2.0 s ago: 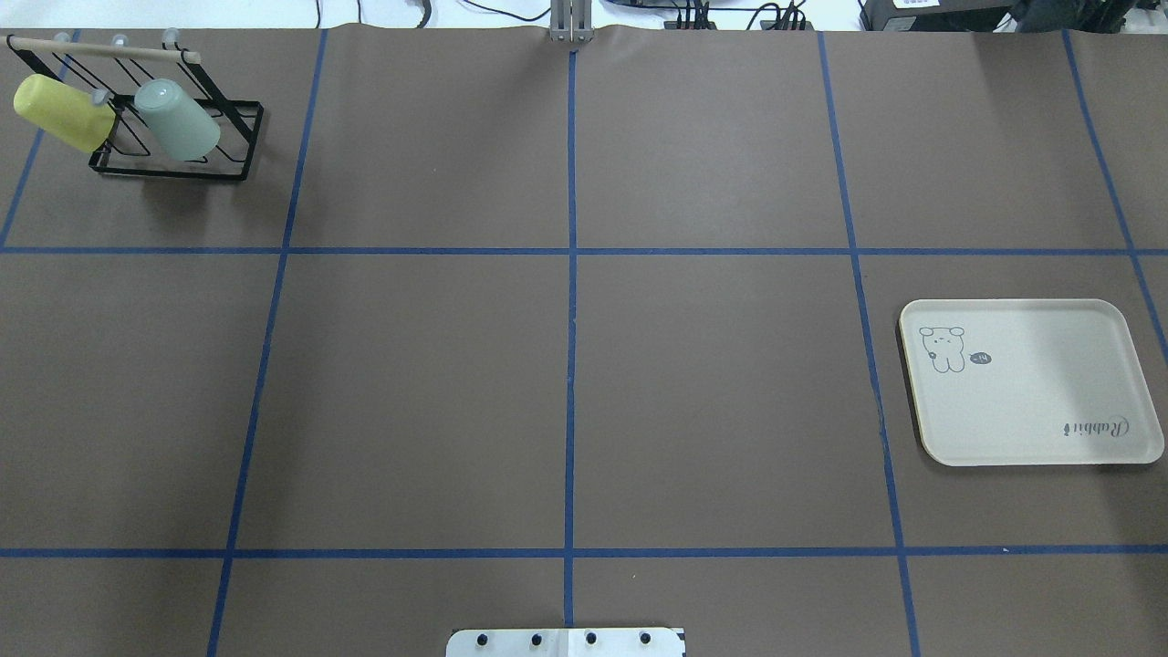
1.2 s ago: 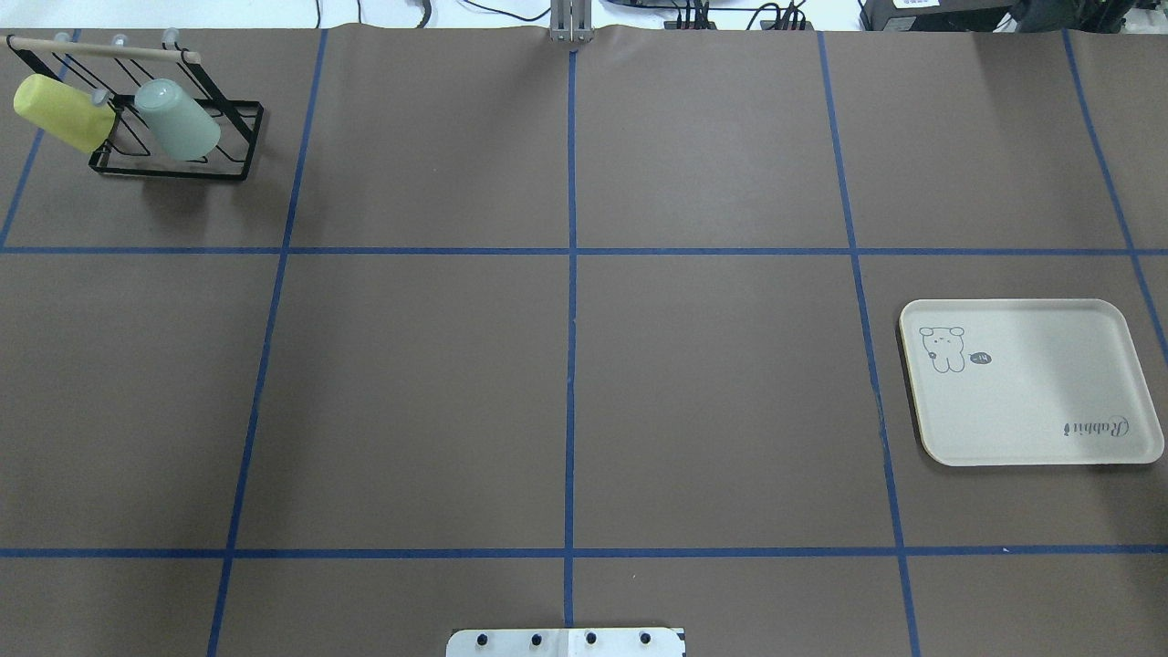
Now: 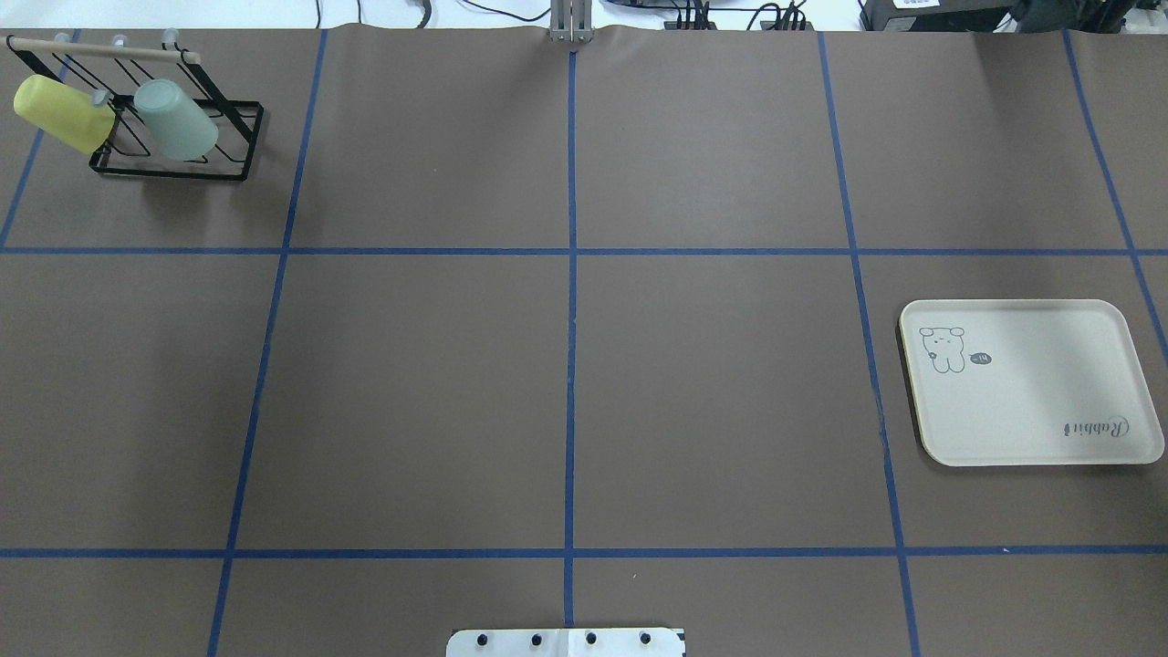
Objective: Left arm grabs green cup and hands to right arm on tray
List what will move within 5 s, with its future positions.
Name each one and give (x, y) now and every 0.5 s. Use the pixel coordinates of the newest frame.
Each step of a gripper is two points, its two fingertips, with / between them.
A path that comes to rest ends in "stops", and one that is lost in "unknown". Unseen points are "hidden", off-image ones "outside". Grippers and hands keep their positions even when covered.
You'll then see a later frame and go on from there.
pale green cup: (177, 119) (177, 119) (177, 119) (177, 119) (177, 119) (177, 119) (177, 119) (177, 119) (175, 115) (153, 93) (134, 78)
robot's left gripper: outside outside outside/(45, 83) (71, 78)/(135, 93) (107, 84)/(173, 101) (136, 84)/(200, 103) (138, 94)/(202, 114) (137, 97)/(200, 116) (147, 94)/(192, 108) (121, 61)/(169, 76) (86, 49)/(138, 64)
robot's right gripper: outside outside (1112, 172)/outside (1076, 173)/(1138, 147) (1070, 174)/(1133, 149) (1070, 175)/(1132, 149) stops

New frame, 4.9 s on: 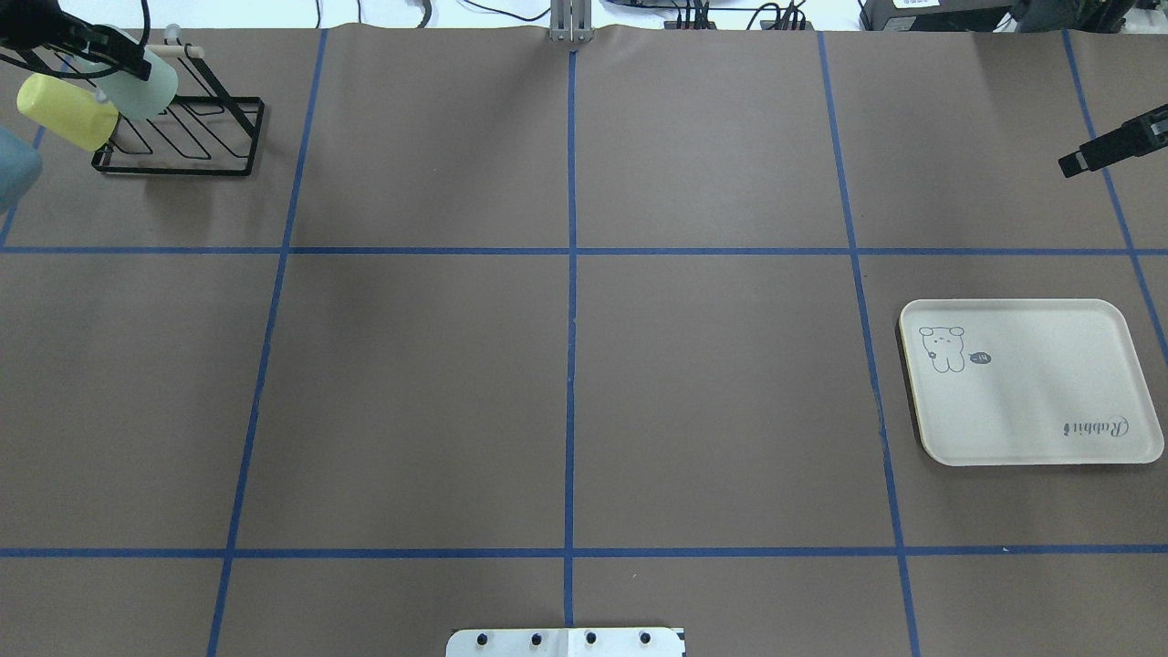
pale green cup: (135, 78) (132, 72) (180, 66) (262, 69) (345, 71) (413, 79) (458, 95) (494, 113) (517, 141) (541, 179) (556, 190)
robot's left gripper: (89, 50)/(140, 65) (80, 42)/(136, 52) (142, 50)/(196, 48) (222, 69)/(271, 52) (317, 75)/(364, 42) (371, 69)/(417, 19) (425, 101)/(467, 40) (459, 131)/(496, 64) (480, 160)/(516, 92) (506, 206)/(544, 139) (519, 213)/(558, 145)
robot's right gripper: (1066, 167)/(1128, 141) (1036, 158)/(1099, 137) (936, 129)/(1003, 121) (852, 90)/(911, 104) (798, 81)/(843, 110) (750, 77)/(771, 122) (713, 63)/(700, 135) (681, 72)/(642, 159) (687, 87)/(629, 177) (679, 88)/(626, 172) (669, 92)/(623, 168)

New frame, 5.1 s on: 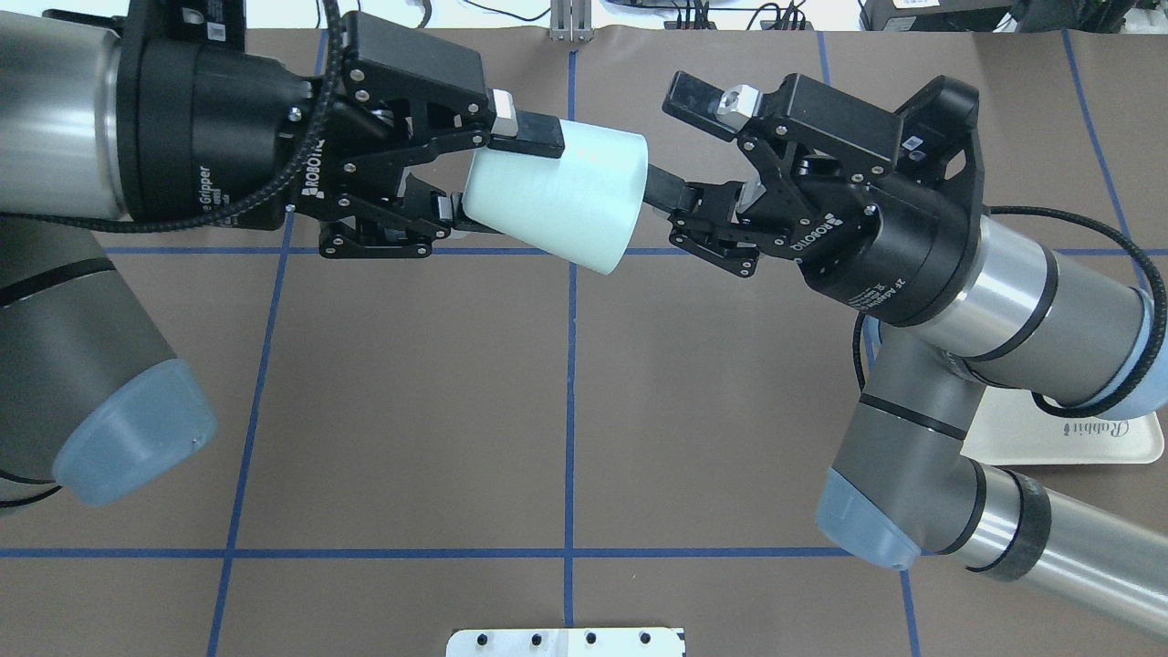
pale green cup: (558, 192) (563, 187) (564, 184) (564, 184) (564, 184) (564, 184) (564, 184) (565, 182) (571, 185) (604, 161) (674, 141)
robot's left gripper: (521, 211)/(560, 143) (527, 207)/(567, 138) (527, 205)/(567, 137) (528, 204)/(568, 138) (528, 204)/(569, 138) (528, 204)/(569, 138) (528, 204)/(568, 138) (517, 209)/(567, 130) (504, 213)/(560, 128) (501, 210)/(557, 129) (464, 220)/(519, 166)
robot's right gripper: (667, 92)/(622, 167) (663, 94)/(621, 167) (644, 103)/(614, 163) (625, 116)/(607, 160) (609, 127)/(600, 153) (608, 126)/(600, 150) (608, 125)/(600, 146) (597, 139)/(595, 147) (604, 145)/(602, 150) (623, 118)/(623, 122) (670, 111)/(672, 114)

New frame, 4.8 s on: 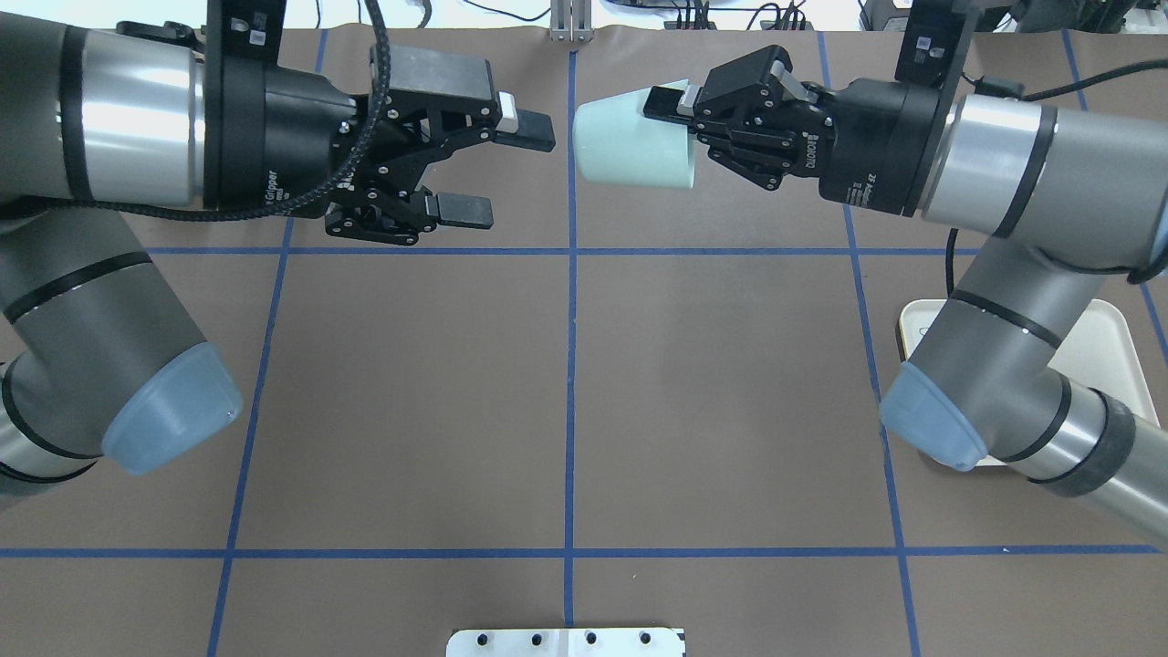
pale green cup: (637, 139) (726, 145) (827, 150) (921, 179) (1007, 219) (1058, 254) (1048, 282) (1036, 307) (1025, 323) (1019, 331) (1018, 332)
robot's left gripper: (491, 209)/(547, 140) (414, 238)/(468, 206) (308, 233)/(373, 225) (138, 222)/(212, 234) outside/(1, 248) outside outside outside stops
robot's right gripper: (649, 104)/(650, 107) (713, 118)/(715, 120) (813, 118)/(816, 119) (911, 145)/(914, 145) (999, 207)/(1003, 206) (1034, 243)/(1038, 242) (1038, 267)/(1041, 266) (995, 308)/(999, 307) (992, 326)/(996, 325) (979, 319)/(1006, 313) (998, 297)/(1066, 282)

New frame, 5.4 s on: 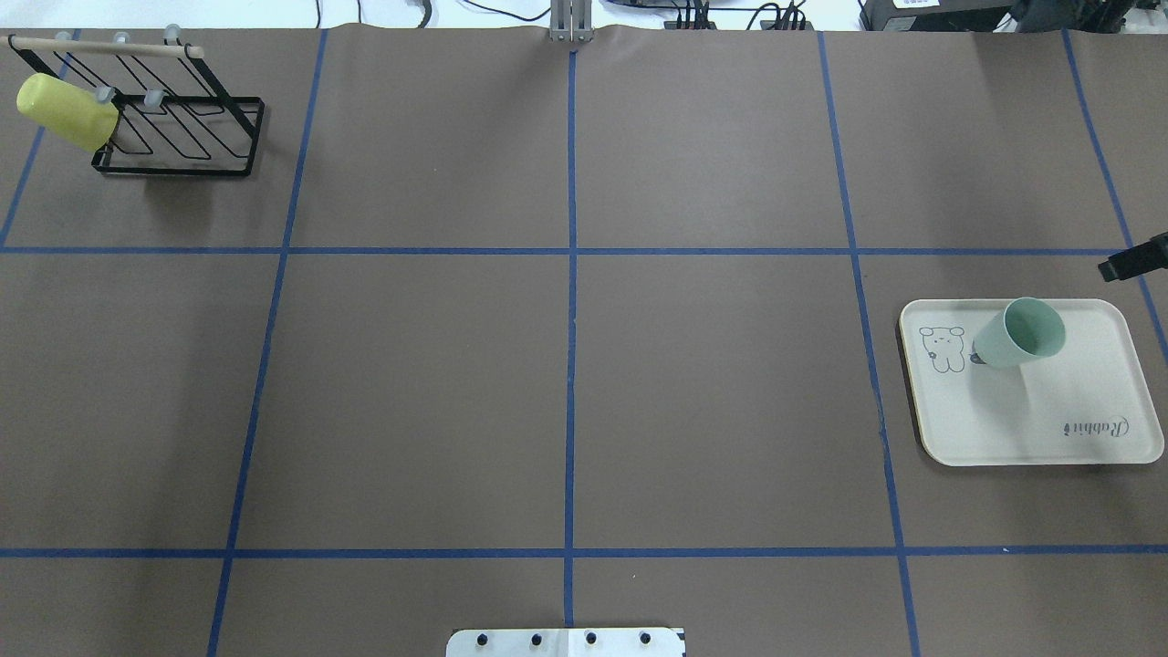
robot's right gripper: (1100, 272)/outside outside outside stops

